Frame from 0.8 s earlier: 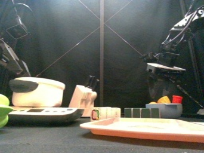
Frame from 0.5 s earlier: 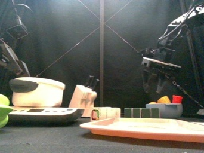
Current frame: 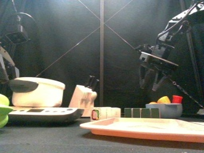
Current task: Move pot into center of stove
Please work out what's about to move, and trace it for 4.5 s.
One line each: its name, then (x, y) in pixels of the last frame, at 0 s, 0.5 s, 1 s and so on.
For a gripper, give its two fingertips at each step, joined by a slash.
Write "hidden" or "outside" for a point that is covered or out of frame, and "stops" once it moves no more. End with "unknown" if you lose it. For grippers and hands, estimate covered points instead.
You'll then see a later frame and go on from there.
white pot with gray handle: (38, 92) (38, 92) (39, 92) (40, 92) (41, 92) (41, 92) (41, 92) (41, 92) (45, 93) (50, 94)
left gripper: (10, 88)/(19, 84) (16, 86)/(24, 82) (19, 85)/(27, 82) (23, 85)/(29, 82) (27, 85)/(33, 82) (33, 84)/(37, 81) (36, 84)/(40, 82) (39, 85)/(44, 82) (43, 86)/(48, 83) (48, 87)/(53, 84)
right gripper: (142, 89)/(154, 91) (141, 92)/(153, 93) (141, 91)/(153, 93) (140, 91)/(152, 93) (140, 91)/(152, 92) (130, 83)/(141, 87) (129, 85)/(140, 88) (128, 87)/(139, 90) (128, 88)/(139, 91) (128, 89)/(139, 92)

